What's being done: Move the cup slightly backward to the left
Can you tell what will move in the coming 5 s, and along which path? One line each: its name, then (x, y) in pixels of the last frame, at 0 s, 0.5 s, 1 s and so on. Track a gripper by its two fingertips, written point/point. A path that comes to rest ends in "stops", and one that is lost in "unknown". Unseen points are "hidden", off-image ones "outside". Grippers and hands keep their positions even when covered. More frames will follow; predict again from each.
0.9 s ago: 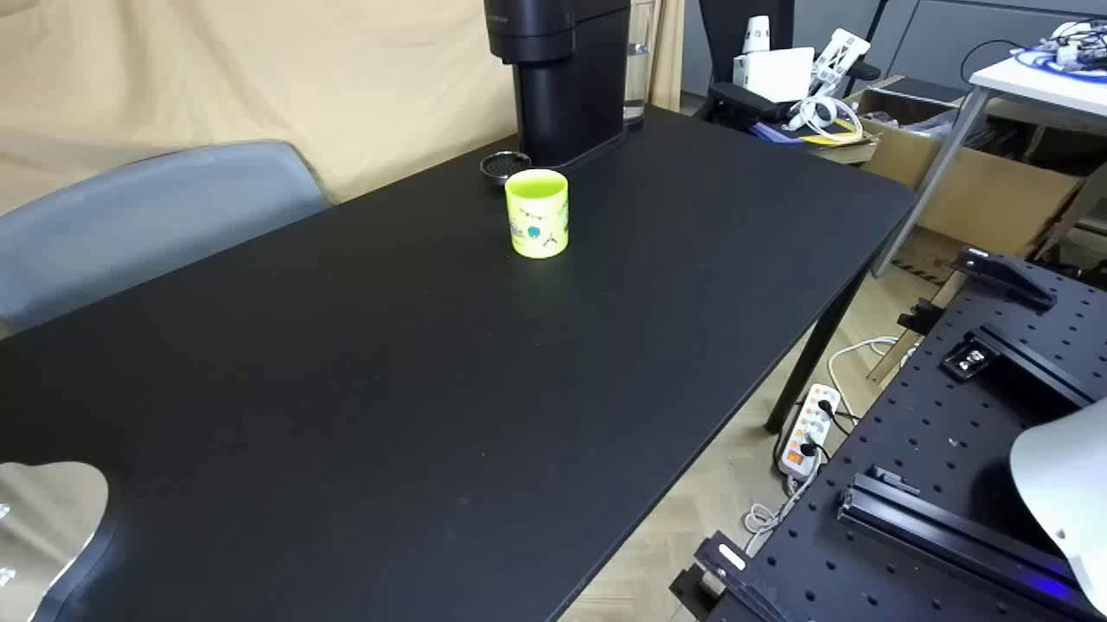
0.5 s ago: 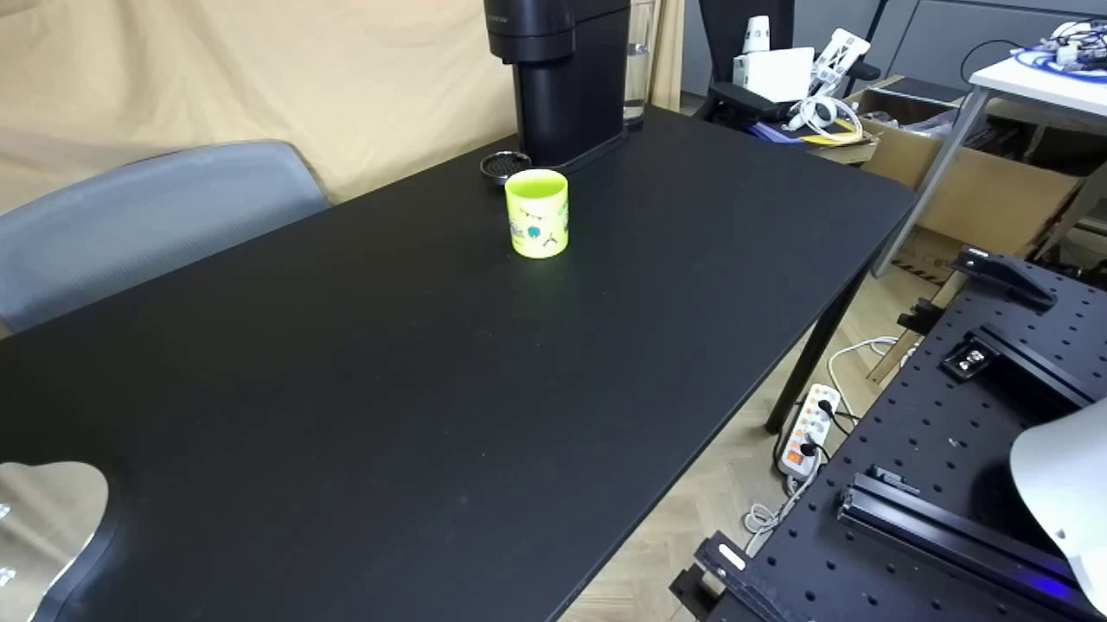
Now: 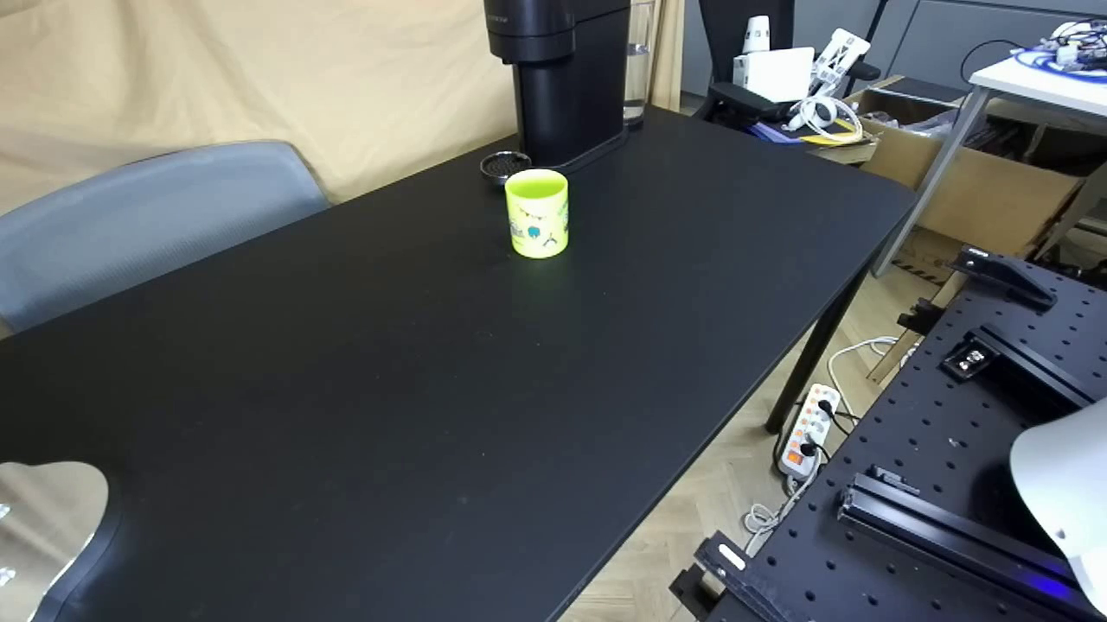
lime green patterned mug: (538, 214) (538, 214) (538, 214) (538, 214) (538, 214) (538, 214) (538, 214) (534, 213) (525, 209) (520, 217) (516, 231)
gripper: outside outside outside/(510, 23) (542, 38)/(484, 62) (550, 81)/(497, 108) (548, 155)/(501, 182) (529, 177)/(484, 202) (514, 194)/(489, 209) (504, 202)/(500, 204) (506, 200)/(502, 202) (496, 190)/(492, 193)

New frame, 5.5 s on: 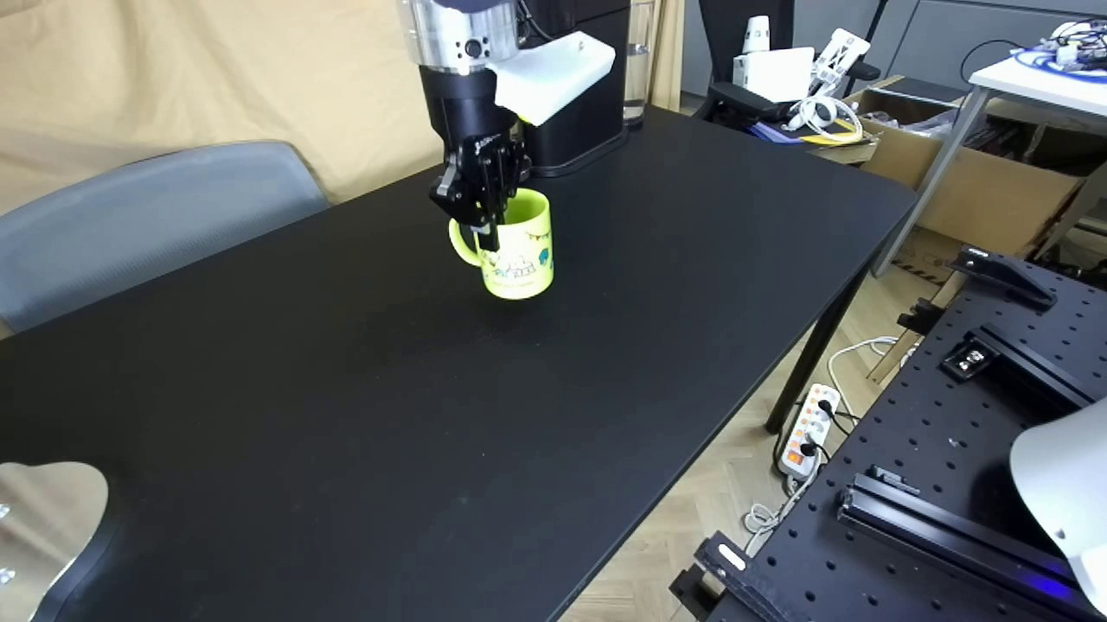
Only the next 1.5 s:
lime green patterned mug: (512, 244) (529, 294) (537, 313) (538, 314)
gripper: (495, 241)/(491, 245) (510, 301)/(505, 306) (524, 308)/(511, 323) (534, 273)/(498, 313)

